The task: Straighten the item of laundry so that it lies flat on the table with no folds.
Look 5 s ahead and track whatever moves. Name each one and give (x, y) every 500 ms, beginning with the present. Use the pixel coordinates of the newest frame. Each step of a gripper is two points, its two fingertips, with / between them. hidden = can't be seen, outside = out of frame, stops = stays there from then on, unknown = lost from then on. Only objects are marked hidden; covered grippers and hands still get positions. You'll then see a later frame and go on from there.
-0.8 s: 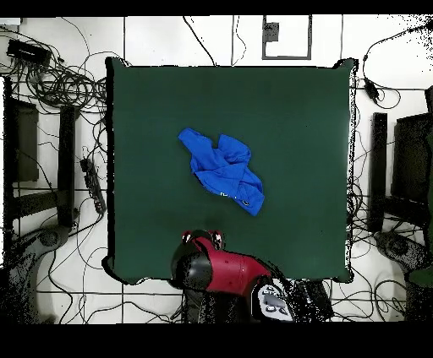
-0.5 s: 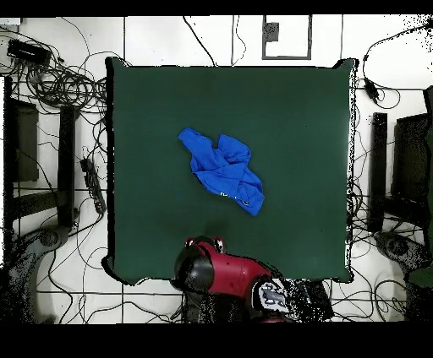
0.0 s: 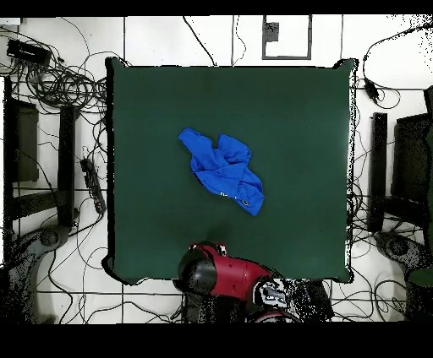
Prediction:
gripper: (206, 243)/(219, 243) (207, 243)/(219, 243) (210, 227)/(222, 229) (208, 214)/(221, 217) (213, 207)/(225, 212) (222, 205)/(233, 212) (224, 207)/(234, 215) (225, 207)/(234, 215) (220, 203)/(231, 211) (220, 190)/(231, 198) (226, 173)/(237, 181)

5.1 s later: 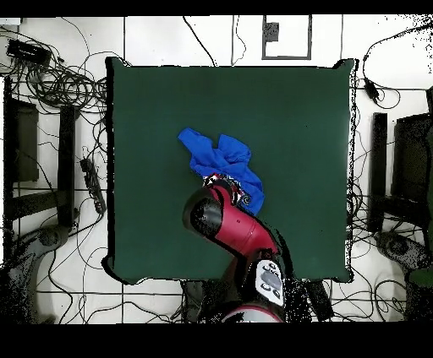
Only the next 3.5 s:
blue garment: (225, 167) (225, 167) (225, 168) (220, 170) (214, 175) (210, 184) (203, 211) (202, 234)
gripper: (226, 173)/(237, 181) (233, 159)/(243, 168) (233, 168)/(242, 176) (231, 167)/(241, 175) (223, 180)/(226, 182) (218, 189)/(218, 189) (211, 215)/(211, 215) (206, 246)/(206, 246)

